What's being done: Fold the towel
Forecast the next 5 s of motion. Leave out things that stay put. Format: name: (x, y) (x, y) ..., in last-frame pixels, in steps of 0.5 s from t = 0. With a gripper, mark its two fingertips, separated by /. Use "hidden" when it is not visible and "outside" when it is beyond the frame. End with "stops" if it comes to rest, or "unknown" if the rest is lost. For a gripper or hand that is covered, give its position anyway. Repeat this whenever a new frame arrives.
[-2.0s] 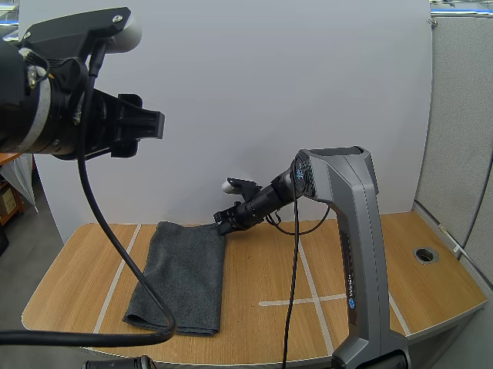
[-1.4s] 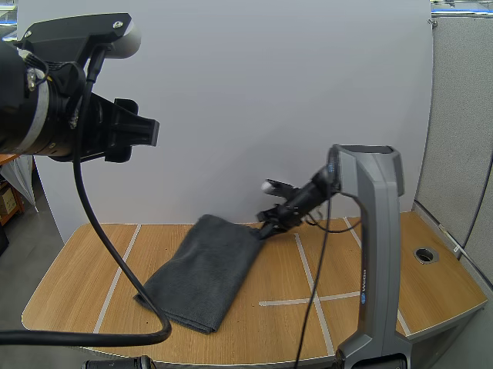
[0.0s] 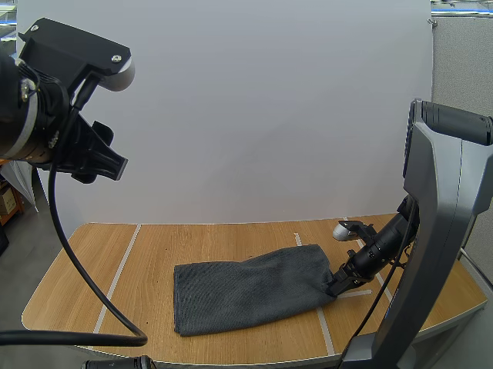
dark gray towel: (256, 292) (256, 292) (256, 292) (256, 292) (256, 292) (256, 292) (256, 292) (256, 292) (256, 292) (255, 289) (244, 282)
robot's left gripper: (55, 130)/(103, 152) (50, 131)/(98, 153) (50, 131)/(98, 153) (125, 210)/(125, 210) (159, 265)/(160, 265) (150, 287)/(171, 279) (166, 290)/(186, 280) (164, 289)/(185, 281) (172, 285)/(194, 280) (182, 285)/(204, 280) (182, 265)/(184, 265)
robot's right gripper: (332, 296)/(333, 296) (327, 277)/(345, 271) (331, 246)/(348, 240) (338, 229)/(338, 229) (329, 235)/(329, 235) stops

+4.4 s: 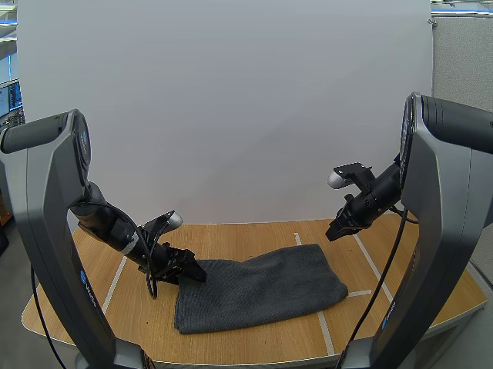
dark gray towel: (257, 291) (247, 284) (236, 277) (230, 273) (230, 273) (230, 274) (230, 274) (230, 274) (230, 272) (221, 269) (196, 264)
robot's left gripper: (181, 284)/(203, 280) (185, 273)/(186, 273) (177, 256)/(178, 256) (174, 257)/(176, 257) (166, 258)/(186, 255) (158, 236)/(178, 231) (141, 217)/(162, 213) (126, 211)/(149, 208) (122, 212)/(144, 208) (80, 188)/(107, 186) (59, 183)/(88, 183)
robot's right gripper: (330, 237)/(330, 237) (330, 237)/(330, 237) (330, 237)/(330, 237) (326, 242)/(326, 242) (299, 243)/(318, 246) (290, 258)/(309, 262) (288, 262)/(306, 267) (272, 262)/(290, 267) (278, 264)/(285, 266) (264, 237)/(265, 237) (205, 249)/(206, 249)

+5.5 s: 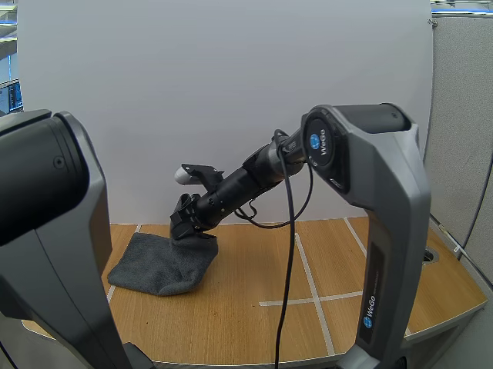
dark gray towel: (166, 258) (160, 261) (156, 263) stops
robot's left gripper: (49, 192)/(80, 191) (58, 216)/(88, 214) (62, 228)/(91, 224) (62, 228)/(91, 224) (62, 228)/(91, 224) (62, 228)/(91, 224) (62, 228)/(91, 224) (62, 228)/(91, 224) (63, 226)/(91, 222) (91, 226)/(116, 223) (104, 249)/(126, 246)
robot's right gripper: (174, 235)/(175, 235) (166, 244)/(167, 244) (150, 250)/(154, 248) (139, 244)/(161, 238) (144, 218)/(167, 210) (205, 235)/(205, 235) (193, 256)/(193, 256) (162, 265)/(162, 265) (162, 242)/(162, 242) (230, 227)/(230, 227) (245, 202)/(245, 202)

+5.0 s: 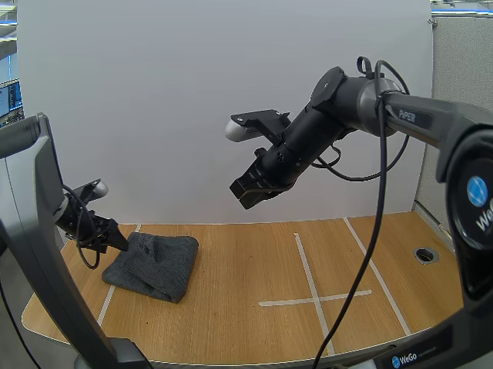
dark gray towel: (153, 266) (153, 266) (153, 266) (153, 266) (153, 266) (159, 265) (166, 264) (166, 264) (167, 264) (167, 260) (163, 253)
robot's left gripper: (104, 249)/(126, 246) (121, 257)/(141, 251) (131, 255)/(151, 249) (130, 257)/(150, 252) (126, 265)/(145, 259) (139, 263)/(158, 256) (140, 259)/(159, 252) (152, 257)/(171, 251) (158, 259)/(168, 256) (160, 244)/(161, 244) (152, 225)/(152, 225)
robot's right gripper: (245, 202)/(245, 202) (249, 199)/(249, 199) (253, 200)/(253, 200) (253, 200)/(253, 200) (253, 200)/(253, 200) (253, 201)/(253, 201) (253, 201)/(253, 201) (253, 201)/(253, 201) (254, 201)/(254, 201) (257, 202)/(257, 202) (259, 203)/(259, 203)

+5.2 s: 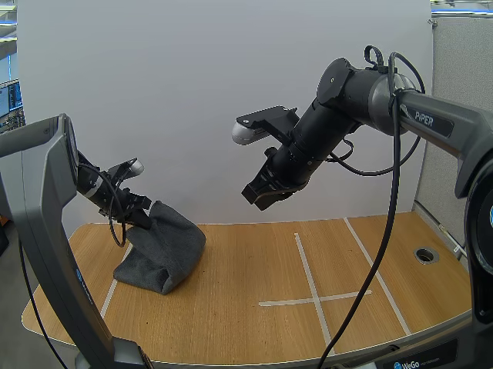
dark gray towel: (161, 251) (159, 257) (161, 261) stops
robot's left gripper: (150, 224)/(150, 224) (144, 245)/(145, 245) (140, 246)/(150, 245) (127, 219)/(147, 218) (153, 235)/(167, 234) (167, 242)/(167, 242) (153, 280)/(153, 280) (131, 266)/(131, 266) (121, 229)/(121, 229) (120, 206)/(120, 206) (120, 206)/(120, 206)
robot's right gripper: (259, 203)/(259, 203) (259, 203)/(259, 203) (259, 203)/(259, 203) (259, 203)/(259, 203) (259, 203)/(259, 203) (262, 228)/(262, 228) (262, 224)/(262, 224) (241, 243)/(241, 243) (213, 265)/(220, 266) (183, 254)/(200, 260) (180, 260)/(197, 264)

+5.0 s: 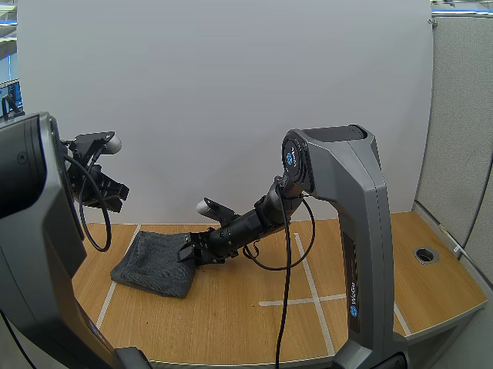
dark gray towel: (159, 263) (159, 263) (149, 265) (193, 265) (236, 264) (244, 266) stops
robot's left gripper: (120, 206)/(120, 206) (120, 206)/(120, 206) (125, 205)/(125, 205) (177, 203)/(177, 203) (196, 206)/(196, 206) (182, 136)/(182, 136) (189, 128)/(189, 128) (188, 201)/(188, 201) (199, 230)/(199, 230) (200, 246)/(201, 246) (195, 258)/(221, 261)
robot's right gripper: (180, 260)/(197, 264) (191, 257)/(208, 261) (174, 263)/(185, 265) (216, 265)/(218, 265) (277, 257)/(279, 257) (276, 262)/(278, 262) (276, 263)/(278, 263) (276, 263)/(278, 263) (276, 263)/(278, 263) (276, 264)/(278, 263) (268, 248)/(287, 247)

